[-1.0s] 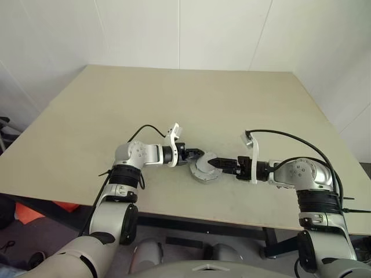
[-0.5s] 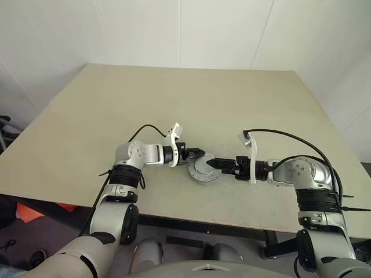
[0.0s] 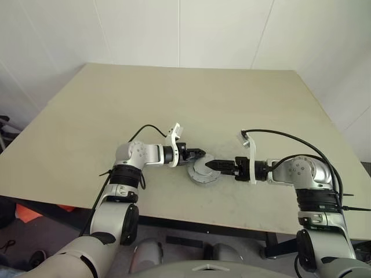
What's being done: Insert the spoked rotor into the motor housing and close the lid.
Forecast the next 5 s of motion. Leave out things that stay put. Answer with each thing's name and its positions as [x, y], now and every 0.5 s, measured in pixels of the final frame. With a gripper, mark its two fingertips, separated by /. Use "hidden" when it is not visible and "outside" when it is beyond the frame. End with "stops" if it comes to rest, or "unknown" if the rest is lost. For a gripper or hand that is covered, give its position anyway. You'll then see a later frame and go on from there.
grey round motor housing with lid: [203, 170] [199, 171] [194, 171] [192, 170] [191, 168] [190, 166] [189, 165] [188, 156] [186, 130] [181, 111] [177, 107]
left gripper: [206, 152]/[201, 158] [207, 153]/[202, 158] [206, 149]/[202, 153] [205, 146]/[201, 150] [193, 132]/[190, 136] [174, 123]/[172, 127] [168, 122]/[166, 127] [164, 122]/[162, 127] [155, 121]/[153, 126] [147, 118]/[146, 127] [147, 107]/[150, 122]
right gripper: [205, 164]/[206, 172] [202, 166]/[205, 173] [200, 163]/[203, 171] [198, 159]/[201, 167] [197, 157]/[199, 165] [197, 156]/[198, 164] [194, 152]/[196, 161] [193, 143]/[195, 153] [193, 119]/[195, 129] [191, 102]/[192, 112] [186, 97]/[187, 108]

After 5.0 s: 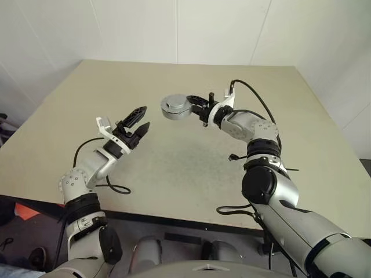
grey round motor housing with lid: [177, 107] [170, 112] [167, 116] [166, 119] [113, 118] [103, 128] [98, 136] [105, 133] [99, 136] stops
left gripper: [147, 107]/[150, 122] [163, 105]/[164, 121] [170, 106]/[170, 121] [170, 111]/[168, 125] [114, 108]/[117, 122] [104, 116]/[107, 130] [77, 116]/[82, 130] [68, 101]/[72, 107] [161, 149]/[151, 137] [178, 149]/[163, 134] [175, 138]/[159, 125]
right gripper: [186, 97]/[187, 108] [180, 101]/[181, 112] [176, 103]/[177, 114] [179, 96]/[185, 110] [190, 93]/[196, 107] [187, 99]/[195, 112] [187, 105]/[196, 115] [192, 101]/[205, 100] [212, 131]/[224, 121] [215, 133]/[227, 122] [213, 128]/[225, 118]

